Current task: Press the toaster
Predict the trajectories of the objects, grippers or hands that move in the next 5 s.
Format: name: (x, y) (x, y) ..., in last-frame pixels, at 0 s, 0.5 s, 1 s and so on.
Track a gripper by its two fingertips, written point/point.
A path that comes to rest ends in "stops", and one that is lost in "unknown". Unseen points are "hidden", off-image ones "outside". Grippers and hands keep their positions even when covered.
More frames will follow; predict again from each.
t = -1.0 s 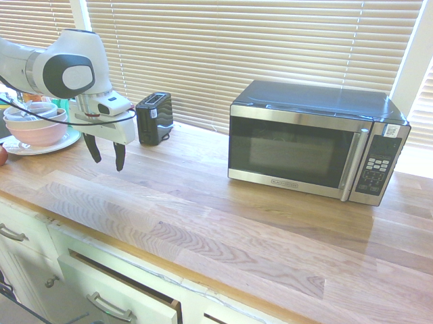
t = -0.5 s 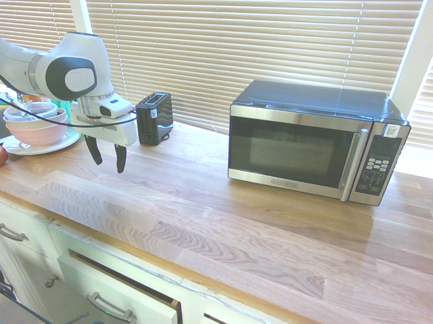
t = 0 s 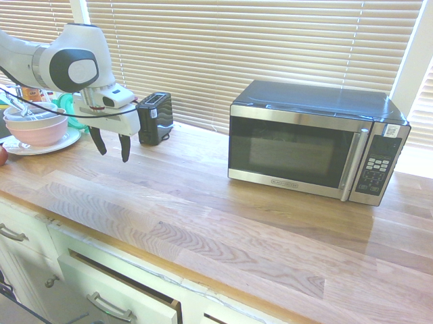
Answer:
gripper: (126, 158)/(105, 152) (137, 132)/(115, 128) (144, 110)/(123, 108) (149, 100)/(128, 99) (156, 98)/(135, 98) (154, 101)/(133, 102) (153, 100)/(133, 100) (149, 101)/(137, 101) (143, 102)/(138, 102) (142, 103)/(142, 103) (142, 104)/(142, 104)

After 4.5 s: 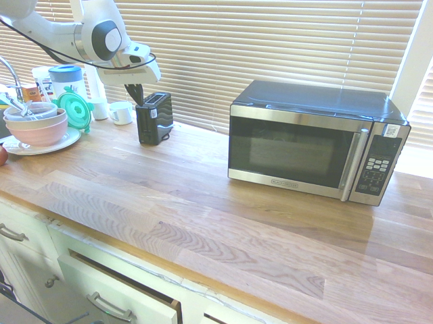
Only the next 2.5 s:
gripper: (142, 103)/(141, 103) (142, 104)/(142, 104) (141, 103)/(141, 103) (145, 109)/(145, 109) (149, 123)/(149, 123) unknown

